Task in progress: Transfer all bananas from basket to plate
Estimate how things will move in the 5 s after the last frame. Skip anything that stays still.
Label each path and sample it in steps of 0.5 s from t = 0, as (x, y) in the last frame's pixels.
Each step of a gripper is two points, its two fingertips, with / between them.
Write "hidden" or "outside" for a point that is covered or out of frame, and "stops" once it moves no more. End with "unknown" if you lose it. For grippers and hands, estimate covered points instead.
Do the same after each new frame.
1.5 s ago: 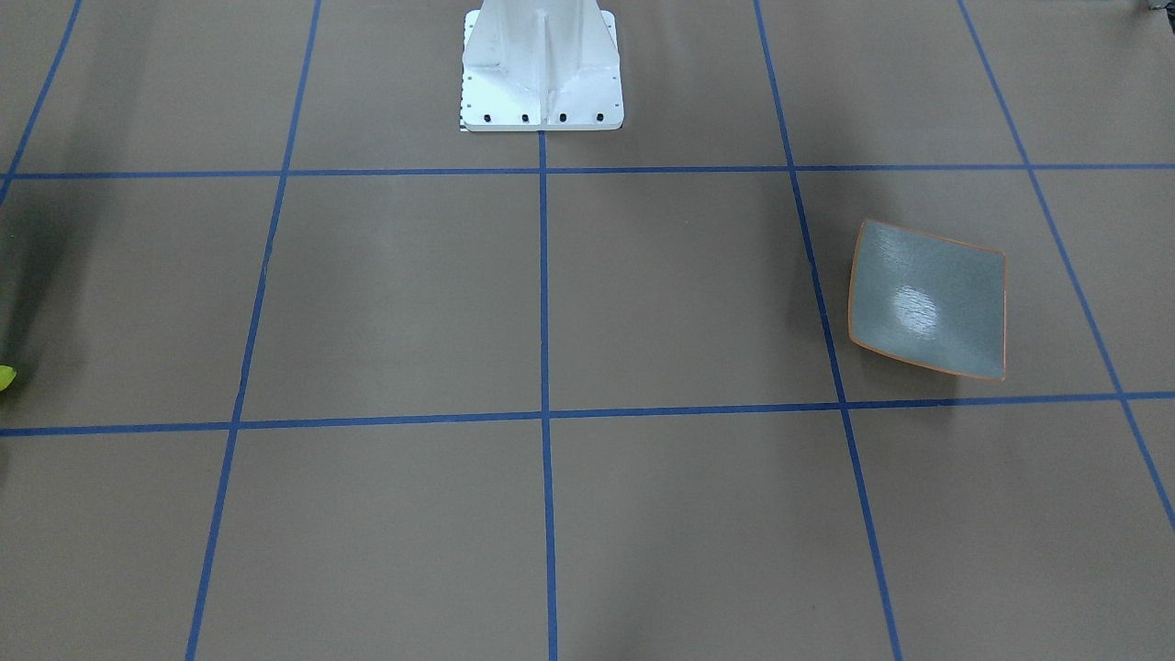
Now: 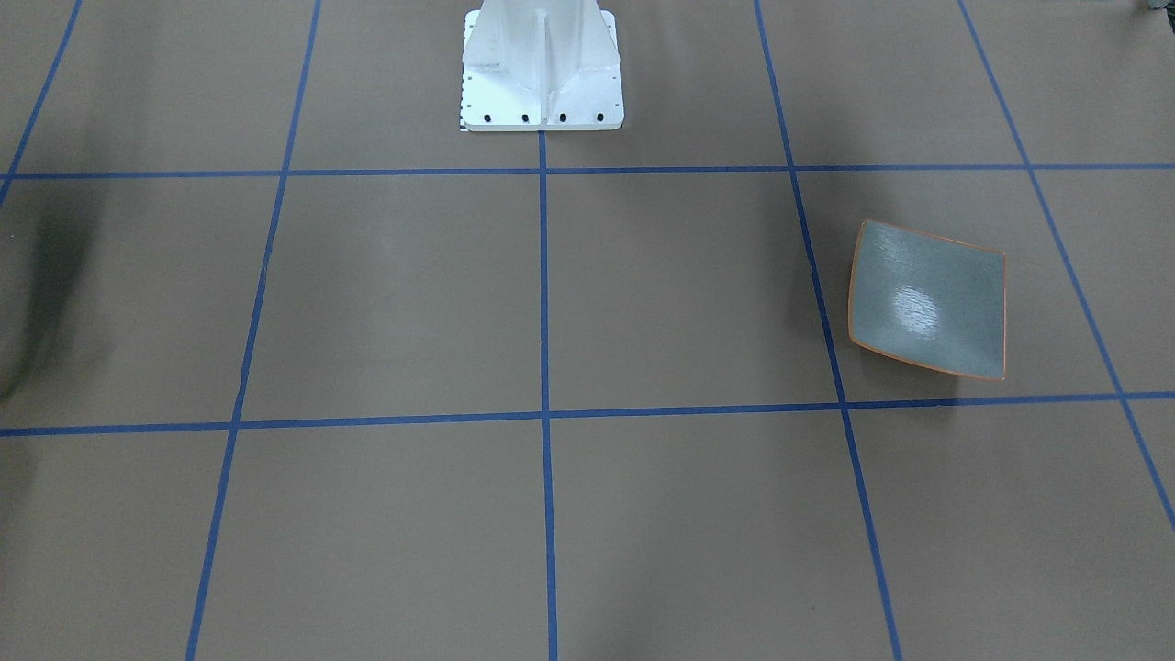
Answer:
slender yellow banana: hidden hidden hidden (171, 368) (257, 336) (288, 339) (341, 327) (391, 305) (431, 262) (471, 218) (505, 180)
robot's left gripper: outside outside outside/(1144, 260) (994, 312)/(922, 259) (805, 264)/(745, 207) (705, 202)/(655, 149) (625, 171)/(586, 120) (583, 152)/(553, 105) (569, 137)/(544, 92) (566, 128)/(545, 83) (559, 117)/(546, 86)
robot's right gripper: outside outside (74, 426)/(40, 430) (231, 343)/(203, 351) (315, 312)/(294, 320) (367, 318)/(351, 324) (422, 306)/(410, 311) (465, 267)/(456, 274) (526, 212)/(515, 224) (555, 158)/(545, 174) (557, 145)/(548, 163)

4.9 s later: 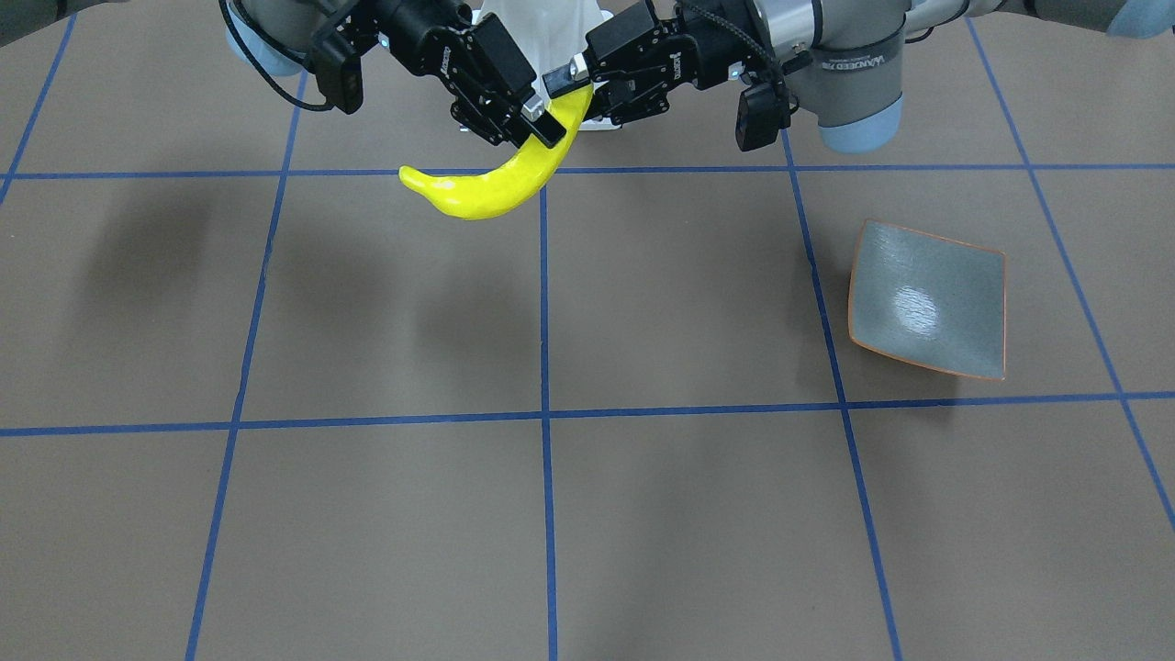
slender yellow banana: (505, 180) (505, 180) (505, 180) (578, 195) (676, 214) (758, 235) (826, 258) (893, 280) (935, 294) stops
robot's left gripper: (559, 119)/(546, 87) (555, 111)/(544, 82) (548, 107)/(540, 87) (576, 120)/(569, 103) (680, 147)/(678, 133) (795, 183)/(797, 174) (875, 235)/(878, 230) (912, 236)/(916, 232) (922, 238)/(933, 226) (926, 238)/(942, 217) (969, 240)/(956, 209)
robot's right gripper: (557, 145)/(547, 163) (558, 145)/(548, 163) (552, 120)/(528, 169) (511, 167)/(475, 210) (369, 300)/(313, 305) (130, 369)/(53, 369) outside outside outside outside outside

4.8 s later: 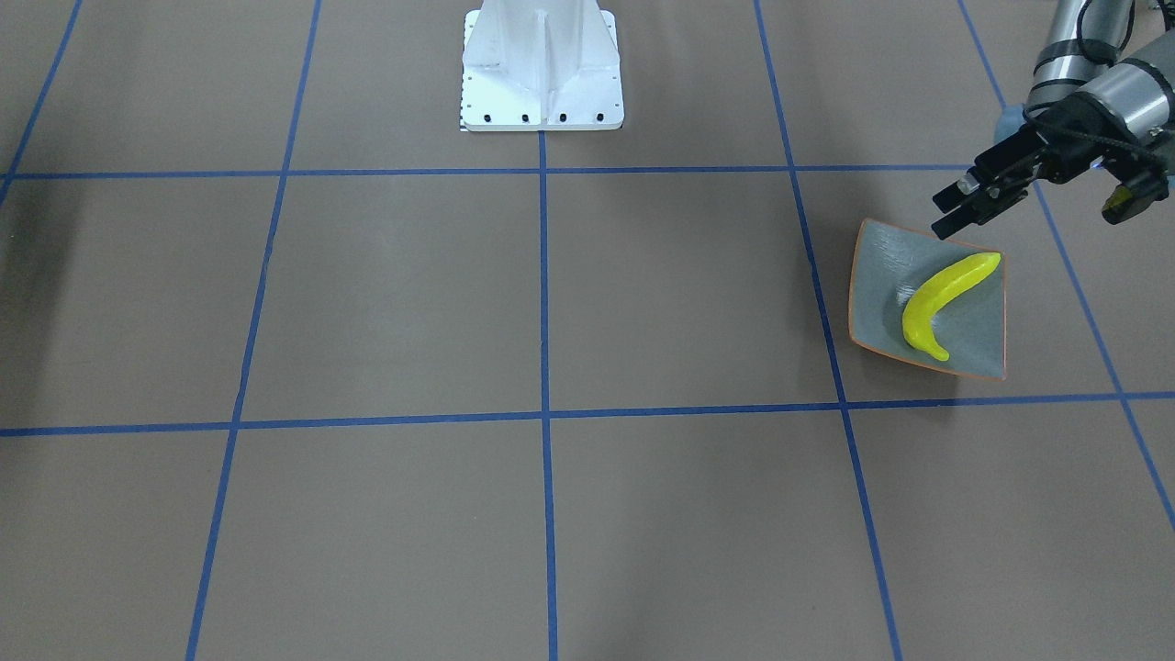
robot's left gripper: (933, 236)/(935, 209) (1036, 263)/(1002, 226) (1112, 296)/(1053, 253) (1126, 298)/(1063, 254) (1127, 294)/(1063, 249) (1128, 294)/(1064, 249) (1128, 294)/(1064, 248) (1128, 294)/(1064, 249) (1125, 293)/(1062, 249) (1100, 297)/(1043, 255) (916, 289)/(863, 240)

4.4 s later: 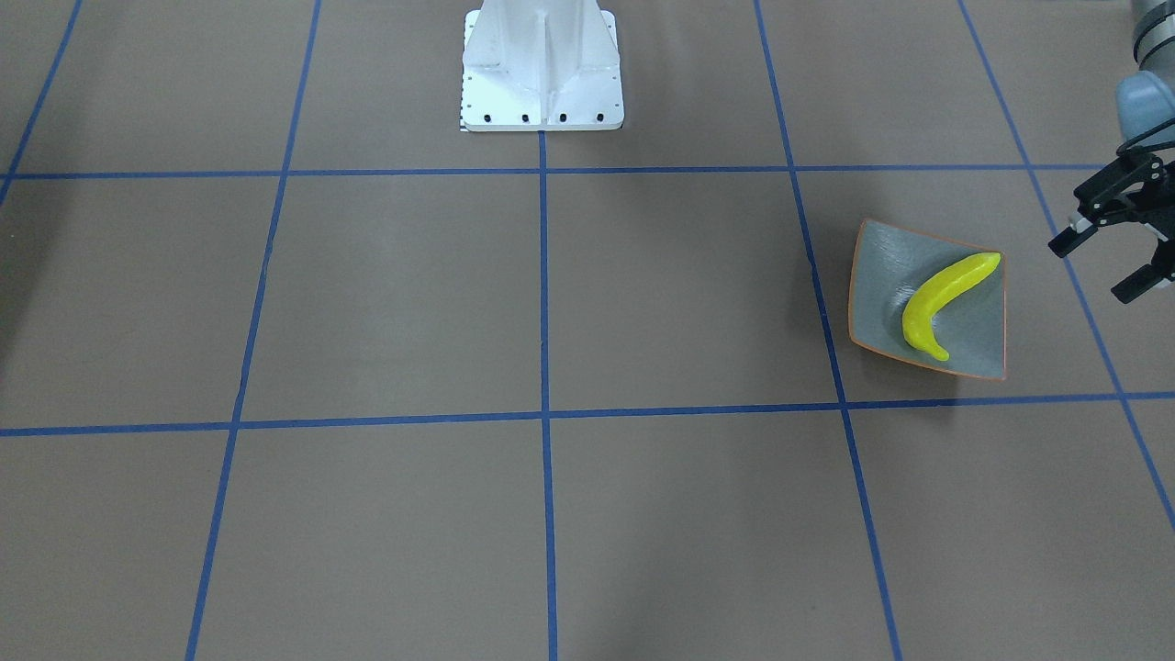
thick yellow banana: hidden hidden (101, 312) (220, 270) (380, 214) (475, 174) (503, 152) (519, 141) (524, 141) (585, 162) (658, 186)
robot's left gripper: (1115, 296)/(1055, 253) (978, 298)/(925, 252) (761, 247)/(707, 191) (650, 203)/(596, 145) (614, 166)/(562, 105) (602, 144)/(551, 81) (593, 137)/(544, 74) (580, 128)/(537, 71) (563, 114)/(540, 82) (565, 117)/(545, 91) (637, 149)/(618, 127)
robot's right gripper: outside outside (40, 350)/(15, 348) (247, 285)/(225, 284) (410, 225)/(386, 231) (481, 192)/(455, 200) (501, 172)/(475, 183) (514, 166)/(488, 178) (526, 160)/(500, 171) (531, 125)/(492, 147) (460, 139)/(395, 174)

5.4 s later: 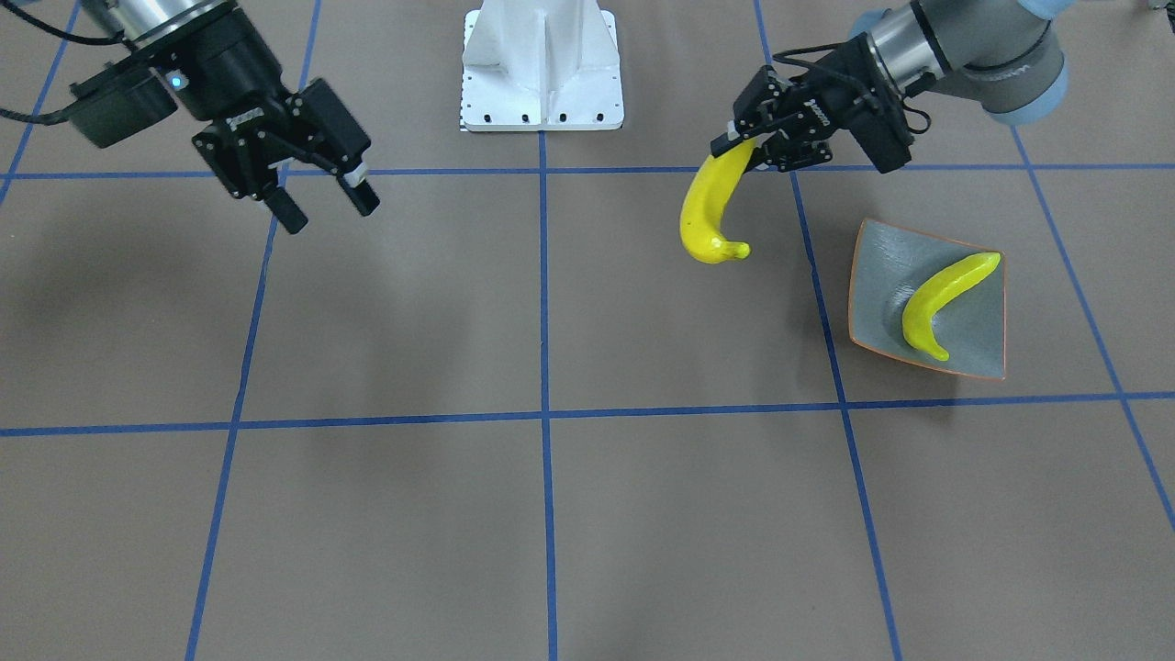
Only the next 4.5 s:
thick yellow banana: (709, 204) (782, 229) (856, 255) (897, 271) (899, 279) stops
robot's left gripper: (734, 173)/(717, 155) (836, 193)/(820, 178) (889, 228)/(874, 215) (921, 255)/(905, 242) (963, 278)/(926, 245) (969, 295)/(931, 256) (959, 305)/(920, 263) (956, 307)/(916, 262) (957, 298)/(917, 252) (959, 295)/(919, 248)
robot's right gripper: (360, 226)/(294, 244) (187, 328)/(113, 333) (19, 344)/outside outside outside outside outside outside outside outside

